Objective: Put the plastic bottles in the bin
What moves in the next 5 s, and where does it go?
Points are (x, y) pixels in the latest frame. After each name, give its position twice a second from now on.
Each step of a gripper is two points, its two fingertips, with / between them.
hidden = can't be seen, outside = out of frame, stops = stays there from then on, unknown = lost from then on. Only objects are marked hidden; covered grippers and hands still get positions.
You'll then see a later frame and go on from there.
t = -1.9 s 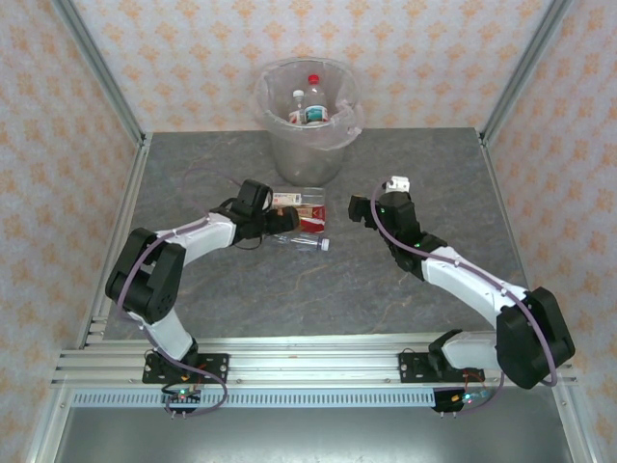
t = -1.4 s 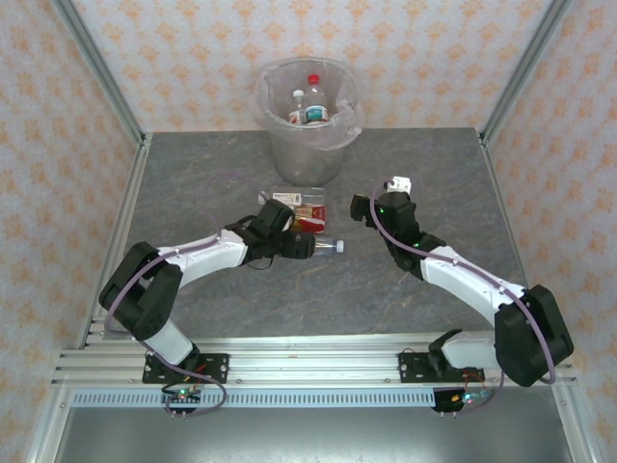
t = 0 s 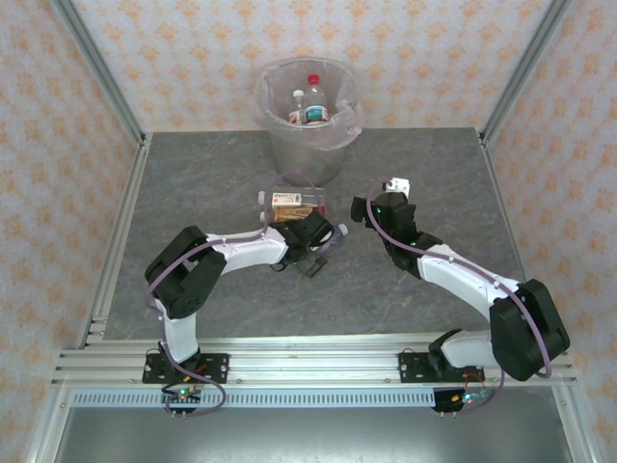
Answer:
clear bluish water bottle: (322, 243) (321, 241) (325, 234) (322, 208) (318, 153) (317, 84) (307, 50) hidden hidden hidden hidden
robot's left gripper: (294, 242)/(313, 262) (296, 244)/(310, 258) (300, 243)/(312, 254) (300, 226)/(314, 235) (300, 181)/(316, 186) (303, 113)/(321, 114) (298, 82)/(317, 79) (265, 81)/(297, 78) (262, 90)/(301, 89) (242, 132)/(280, 125) (204, 170)/(238, 153)
robot's right gripper: (362, 199)/(396, 204) (365, 200)/(399, 205) (369, 195)/(403, 202) (370, 194)/(405, 201) (370, 192)/(404, 201) (375, 193)/(409, 203) (383, 199)/(416, 210) (388, 203)/(421, 215) (386, 206)/(418, 218) (350, 220)/(382, 217) (320, 221)/(346, 204)

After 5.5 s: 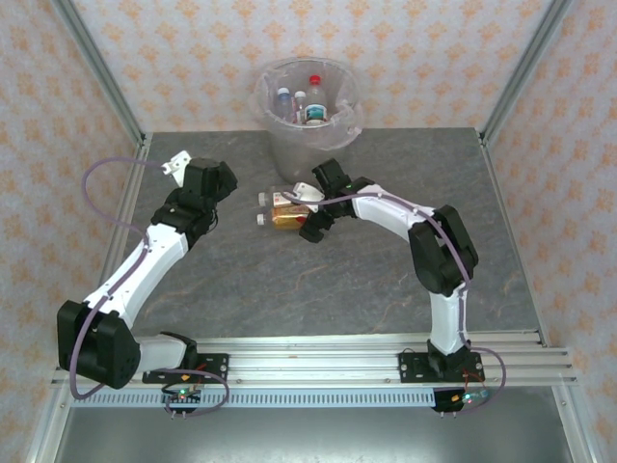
bottle with gold and red label: (291, 217) (286, 220) (284, 223) (281, 227) (280, 231) (283, 218) (297, 171) (306, 103) (318, 79) (326, 101) (327, 101)
robot's left gripper: (188, 192)/(219, 171) (188, 195)/(219, 175) (188, 198)/(217, 177) (189, 202)/(218, 181) (190, 202)/(219, 182) (191, 203)/(221, 183) (192, 203)/(221, 183) (192, 203)/(221, 183) (207, 202)/(237, 186) (243, 182)/(270, 170) (263, 183)/(281, 169)
robot's right gripper: (306, 232)/(319, 205) (295, 230)/(303, 200) (285, 227)/(290, 196) (290, 247)/(292, 221) (290, 244)/(292, 225) (294, 236)/(299, 216) (300, 192)/(313, 174) (298, 124)/(316, 109) (309, 79)/(331, 72) (313, 93)/(349, 83) (334, 128)/(373, 118)

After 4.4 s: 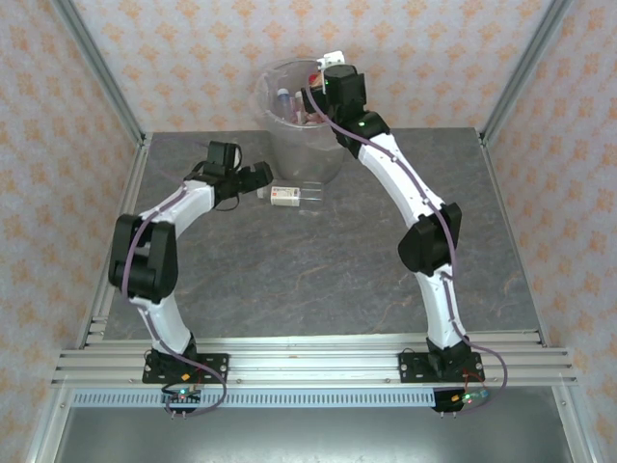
clear square bottle with white label: (291, 195) (291, 195) (308, 208) (315, 206) (321, 202) (325, 200) hidden hidden hidden (321, 220) hidden
robot's left gripper: (238, 185)/(266, 175) (262, 180)/(281, 165) (284, 217)/(309, 214) (289, 214)/(317, 223) (284, 220)/(312, 234) (303, 191)/(335, 200) (312, 209)/(342, 197) (315, 219)/(342, 204) (307, 223)/(326, 218) (303, 194)/(327, 194) (287, 93)/(313, 93)
robot's right gripper: (312, 88)/(347, 79) (330, 120)/(368, 109) (350, 159)/(388, 150) (357, 160)/(396, 152) (363, 165)/(402, 158) (371, 171)/(409, 168) (386, 190)/(416, 200) (384, 194)/(413, 205) (387, 193)/(417, 204) (397, 191)/(428, 202) (405, 192)/(436, 205)

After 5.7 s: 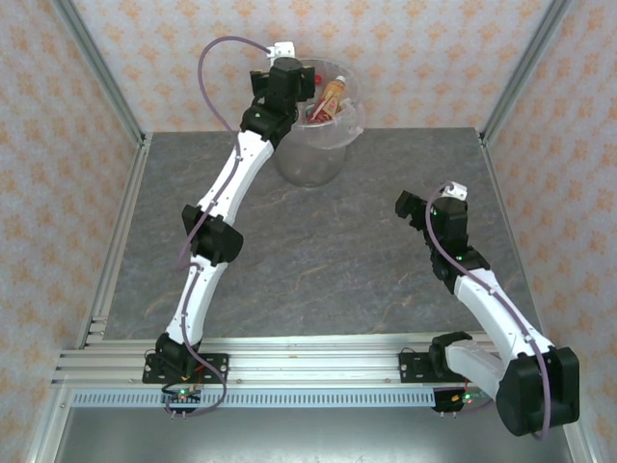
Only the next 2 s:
robot's left gripper: (263, 73)/(300, 70) (230, 94)/(272, 90) (144, 205)/(181, 190) (160, 230)/(194, 219) (181, 223)/(214, 217)
robot's right gripper: (408, 194)/(440, 207) (418, 202)/(452, 213) (424, 222)/(457, 232) (415, 216)/(447, 223) (417, 211)/(449, 218)

